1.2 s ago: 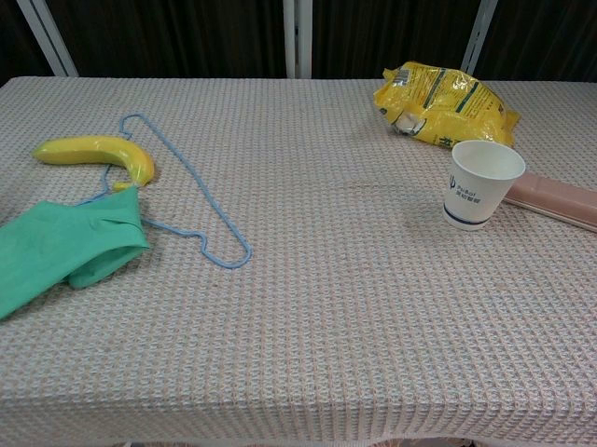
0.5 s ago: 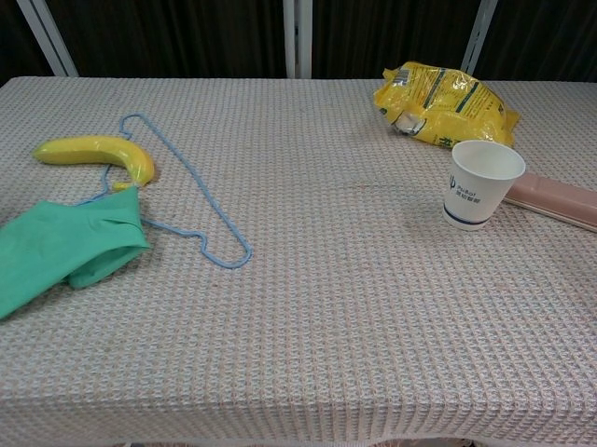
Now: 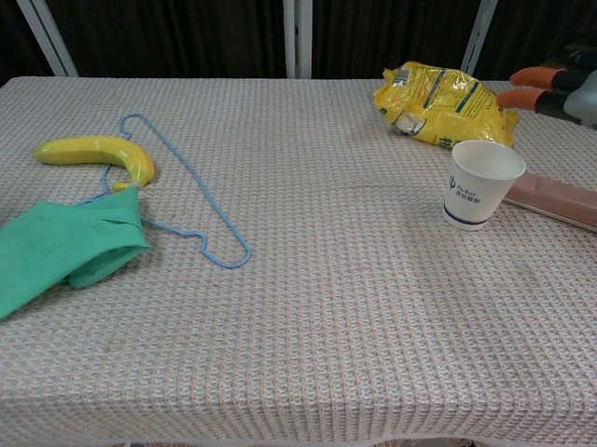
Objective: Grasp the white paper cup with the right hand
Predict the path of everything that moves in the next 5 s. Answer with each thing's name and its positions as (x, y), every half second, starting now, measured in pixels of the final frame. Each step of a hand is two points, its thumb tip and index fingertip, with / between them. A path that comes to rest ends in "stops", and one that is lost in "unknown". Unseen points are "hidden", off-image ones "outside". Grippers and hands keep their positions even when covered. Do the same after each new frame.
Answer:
white paper cup: (479, 184) (479, 184) (479, 184) (419, 166) (375, 179) (367, 194) (367, 194) (368, 194) (362, 187) (341, 174) (356, 182)
right robot hand: (595, 166)/(497, 100) (501, 205)/(406, 142) (498, 200)/(432, 159) (432, 183)/(398, 142) (382, 201)/(362, 135) (380, 220)/(335, 129) (376, 227)/(296, 132) (355, 231)/(274, 157) (344, 218)/(284, 158) (324, 179)/(300, 112) (344, 173)/(335, 107)

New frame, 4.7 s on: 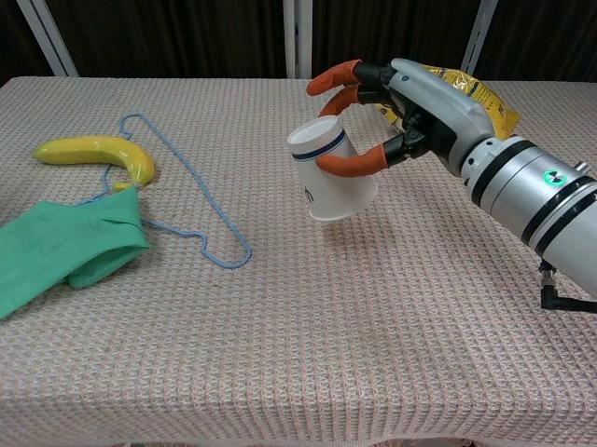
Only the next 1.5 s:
white paper cup: (332, 170) (371, 191) (397, 216) (407, 222)
right robot hand: (316, 161)/(308, 90) (362, 181)/(353, 118) (402, 211)/(394, 102) (545, 206)/(518, 60)

